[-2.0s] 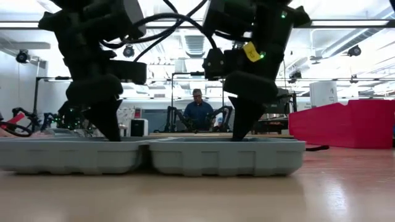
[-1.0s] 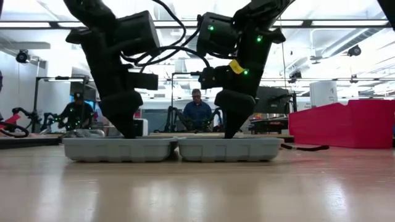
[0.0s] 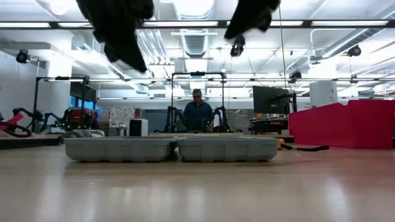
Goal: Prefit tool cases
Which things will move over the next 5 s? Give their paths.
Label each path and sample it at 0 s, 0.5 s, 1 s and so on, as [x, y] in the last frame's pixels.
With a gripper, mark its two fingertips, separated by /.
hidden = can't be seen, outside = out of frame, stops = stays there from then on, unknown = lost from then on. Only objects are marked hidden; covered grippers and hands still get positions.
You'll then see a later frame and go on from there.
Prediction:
robot's left gripper: [145, 72]/[145, 70] outside outside outside [155, 35]/[156, 33] [163, 67]/[164, 65] [167, 81]/[172, 73] [169, 96]/[177, 88] [181, 91]/[190, 83] [182, 90]/[190, 82] [172, 102]/[180, 95]
robot's right gripper: [227, 41]/[227, 41] outside outside outside [258, 43]/[258, 43] [250, 76]/[250, 76] [237, 68]/[240, 74] [238, 66]/[242, 78] [237, 71]/[241, 76] [242, 84]/[246, 90] [240, 80]/[244, 85]

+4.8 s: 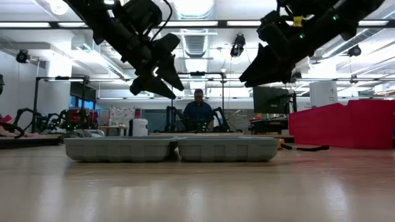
robot's left gripper: [175, 98]/[183, 91] [166, 107]/[174, 100] [175, 93]/[182, 87] [181, 111]/[187, 109] [174, 122]/[177, 120] [164, 135]/[166, 135] [165, 137]/[166, 138] [164, 140]/[165, 141] [165, 140]/[166, 142] [164, 142]/[165, 143] [162, 143]/[162, 143]

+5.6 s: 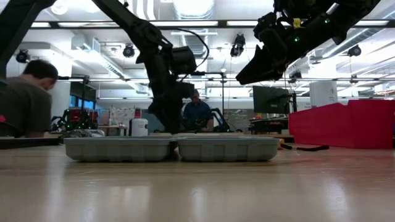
claw hammer with orange handle: hidden hidden hidden [176, 136] [182, 123] [191, 111] [206, 97] [208, 97] [200, 97] [188, 98] [184, 94]
robot's left gripper: [174, 135]/[178, 134] [173, 147]/[177, 148] [172, 146]/[174, 146] [168, 140]/[171, 140] [174, 123]/[176, 122] [182, 113]/[184, 111] [197, 98]/[200, 95] [201, 103]/[203, 98] [193, 101]/[197, 95] [185, 102]/[190, 94] [178, 95]/[186, 88]
robot's right gripper: [237, 80]/[240, 83] [237, 80]/[240, 83] [237, 80]/[240, 83] [237, 80]/[240, 83] [237, 80]/[240, 83] [241, 75]/[244, 79] [258, 58]/[259, 65] [266, 70]/[264, 76] [264, 66]/[263, 73] [264, 67]/[263, 74] [266, 74]/[266, 79]

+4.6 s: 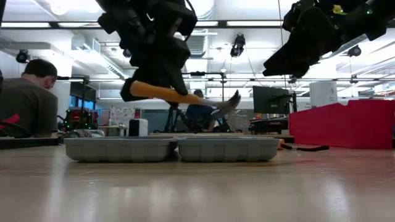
open gray plastic tool case: [172, 149] [172, 149] [172, 149] [172, 149] [172, 149] [172, 149] [172, 149] [172, 149] [176, 149] [181, 150] [186, 150]
claw hammer with orange handle: [185, 99] [184, 93] [188, 92] [205, 102] [213, 108] [210, 110] [207, 115] [208, 115] [212, 121] [216, 129] [220, 134]
robot's left gripper: [178, 103]/[184, 96] [177, 95]/[186, 88] [181, 96]/[190, 90] [208, 105]/[219, 100] [212, 112]/[223, 109] [202, 114]/[213, 111] [202, 118]/[213, 116] [203, 119]/[214, 116] [209, 140]/[221, 137] [216, 139]/[233, 134] [216, 139]/[232, 135]
robot's right gripper: [264, 67]/[263, 74] [266, 75]/[266, 80] stops

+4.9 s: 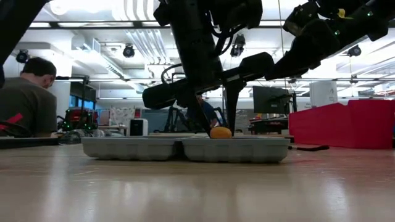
claw hammer with orange handle: [220, 134] [223, 134] [225, 134] [225, 134] [225, 134] [224, 134] [223, 134] [223, 137] [224, 141] hidden hidden
robot's left gripper: [216, 140]/[233, 135] [218, 137]/[235, 132] [213, 129]/[242, 119] [227, 114]/[239, 108] [239, 111]/[240, 110] [234, 132]/[234, 132] [251, 123]/[251, 123] [229, 116]/[229, 116] [230, 142]/[230, 142] [225, 103]/[225, 103] [224, 118]/[224, 118]
robot's right gripper: [268, 75]/[265, 79] [268, 75]/[265, 79] [268, 74]/[265, 78] [268, 75]/[266, 79] [270, 68]/[268, 71] [275, 62]/[273, 65] [276, 63]/[274, 66] stops

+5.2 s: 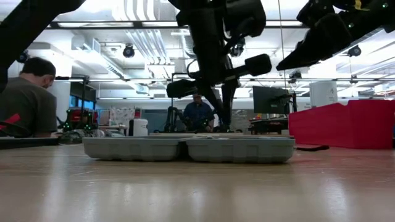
robot's left gripper: [229, 122]/[229, 122] [239, 114]/[239, 114] [232, 123]/[232, 123] [232, 121]/[234, 120] [233, 120]/[245, 116] [221, 93]/[229, 91] [224, 96]/[229, 94] [245, 87]/[253, 81] [229, 96]/[237, 92] [208, 106]/[214, 104] [213, 104]/[219, 102]
robot's right gripper: [279, 66]/[277, 69] [285, 63]/[282, 67] [286, 61]/[283, 65] [288, 58]/[285, 62] [293, 59]/[290, 63] [293, 63]/[290, 67] [292, 61]/[288, 65] [292, 61]/[289, 66] [291, 61]/[288, 67] [292, 63]/[289, 69] [286, 57]/[285, 61]

